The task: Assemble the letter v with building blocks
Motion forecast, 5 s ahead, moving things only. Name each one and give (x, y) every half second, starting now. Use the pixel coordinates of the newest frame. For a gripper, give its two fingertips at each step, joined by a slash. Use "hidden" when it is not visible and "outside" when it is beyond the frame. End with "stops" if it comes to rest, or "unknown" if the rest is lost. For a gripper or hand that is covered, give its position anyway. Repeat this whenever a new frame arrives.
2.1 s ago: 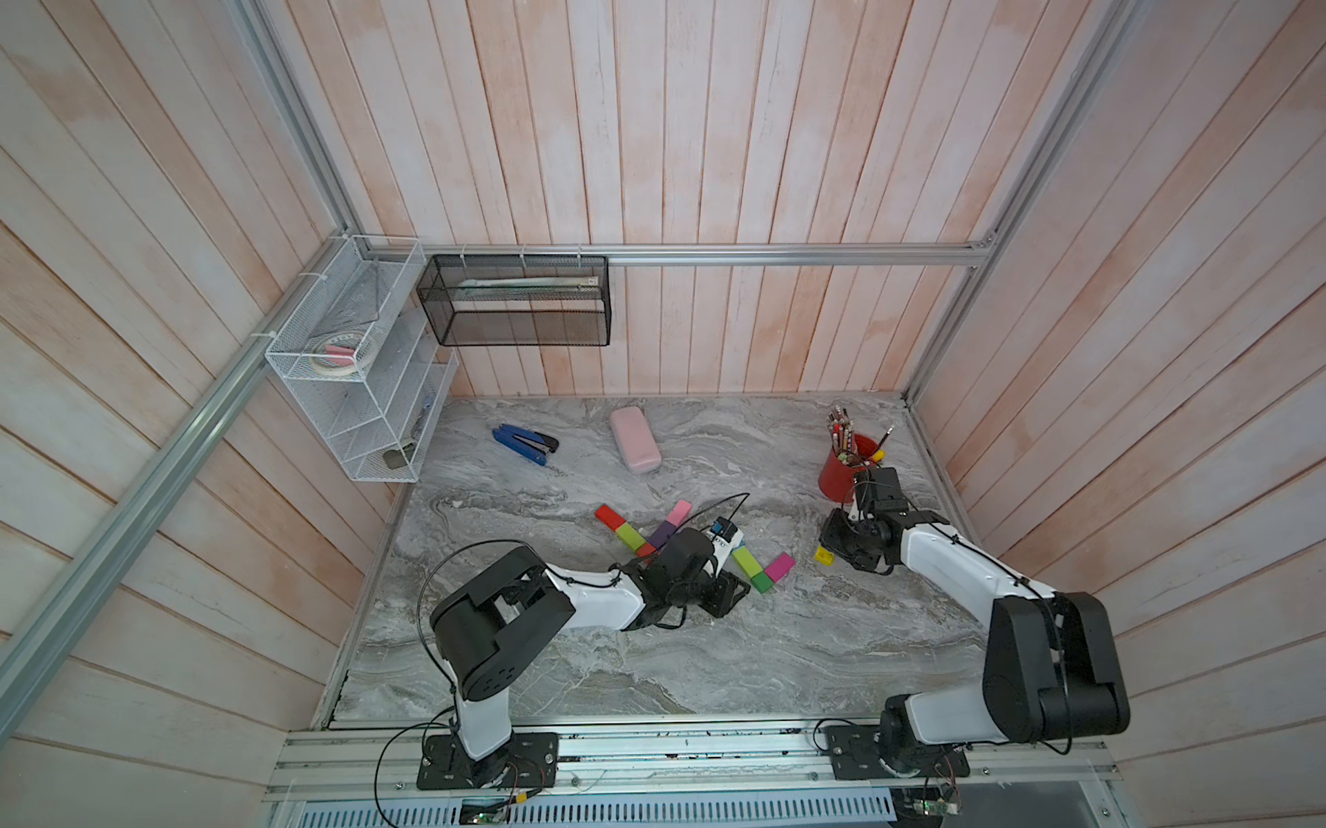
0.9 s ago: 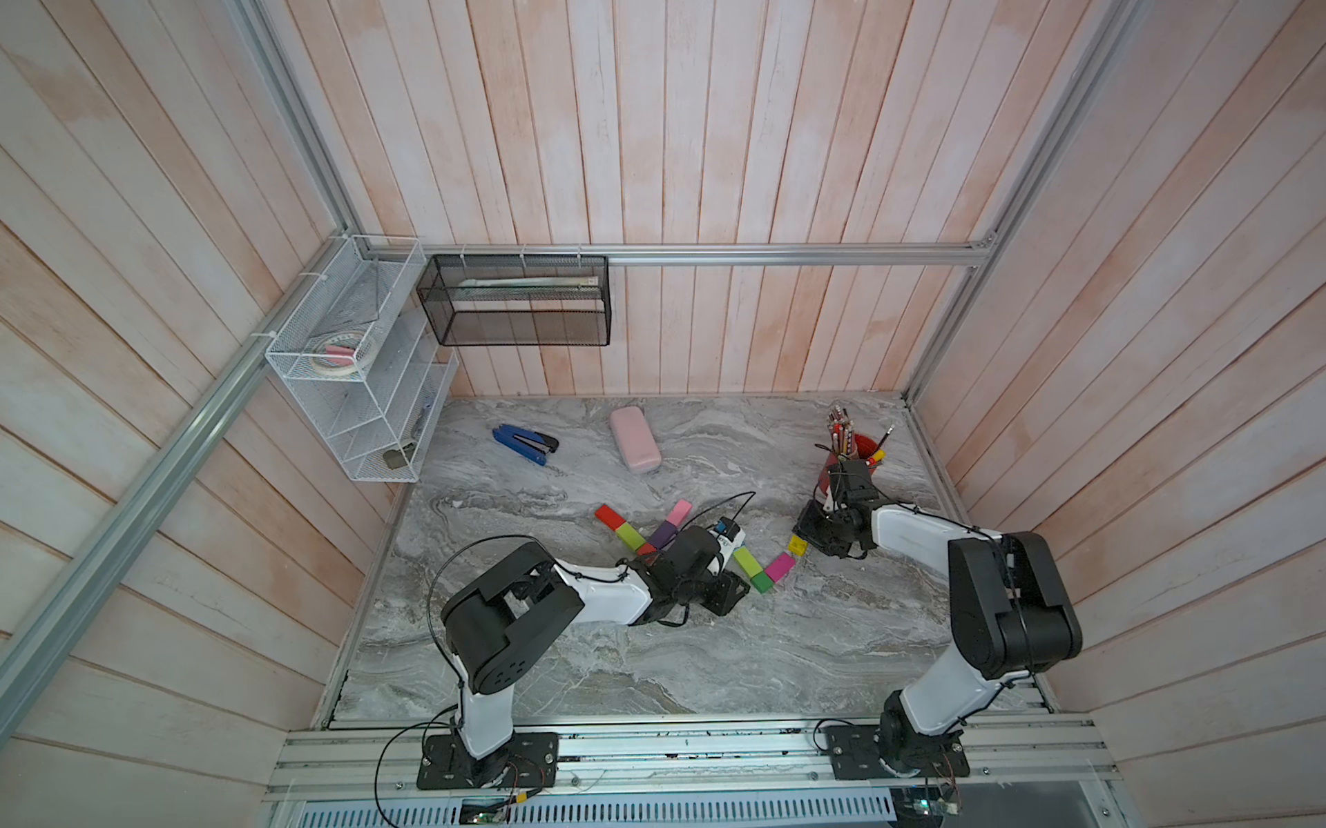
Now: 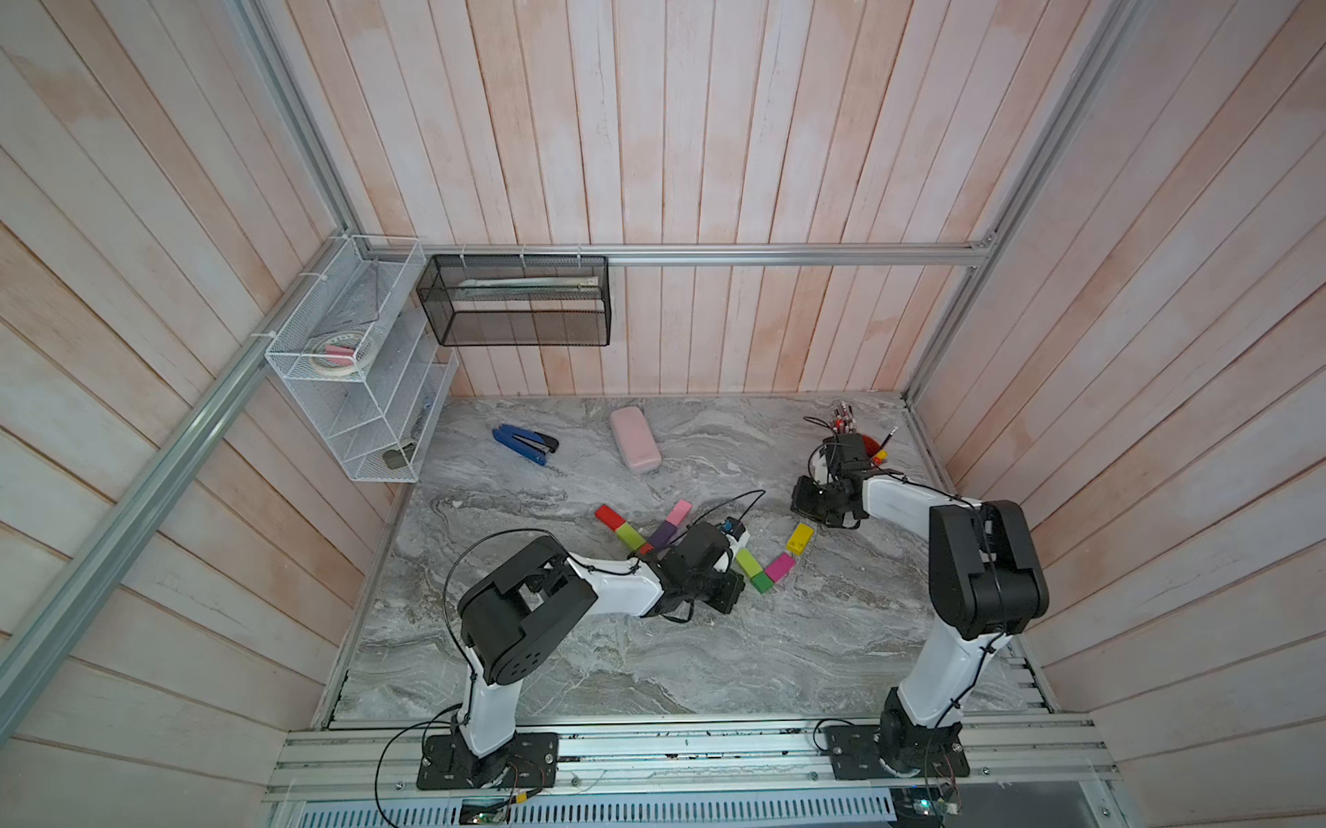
robot's right gripper: (792, 506)/(796, 507) (796, 517)/(798, 518) (799, 521)/(802, 522) (803, 525)/(806, 526) (806, 530)/(813, 532) (811, 530)/(819, 533) (801, 592)/(805, 594) (790, 598)/(793, 600) (787, 599)/(790, 601) (782, 599)/(785, 600) (775, 595)/(778, 596)

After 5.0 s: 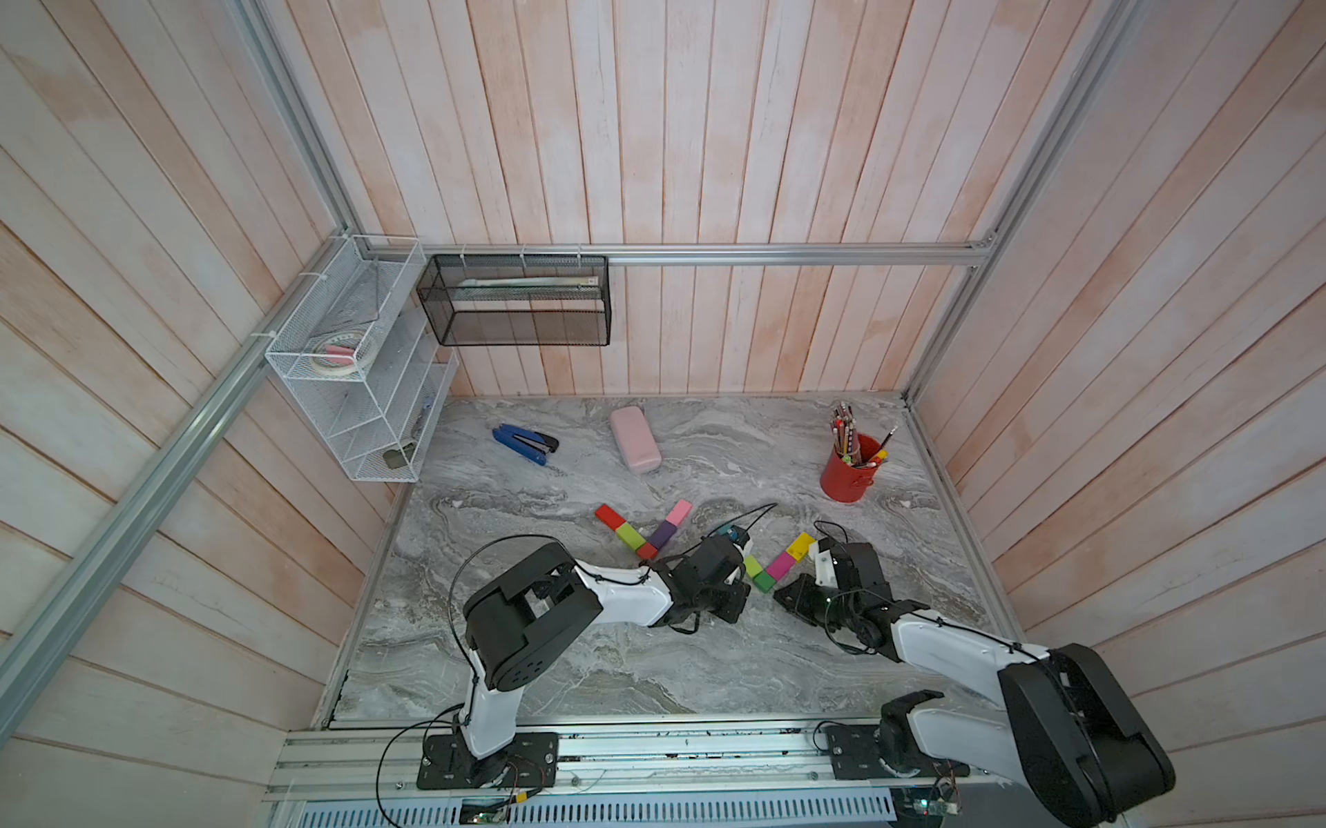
robot's left gripper: (741, 593)/(741, 594) (749, 592)/(749, 592) (751, 591)/(751, 591) (751, 591)/(751, 591) (751, 591)/(751, 591) (751, 591)/(751, 591) (752, 591)/(752, 591) (754, 591)/(754, 591) (755, 591)/(755, 591) (693, 536)/(738, 560) (550, 450)/(603, 453)
robot's right gripper: (775, 595)/(778, 596) (771, 593)/(774, 595) (768, 593)/(771, 595) (767, 593)/(770, 595) (834, 530)/(836, 532) (820, 534)/(823, 536) (816, 535)/(818, 536) (814, 536)/(816, 538) (822, 541)/(824, 542) (830, 501)/(869, 520) (861, 468)/(908, 485)

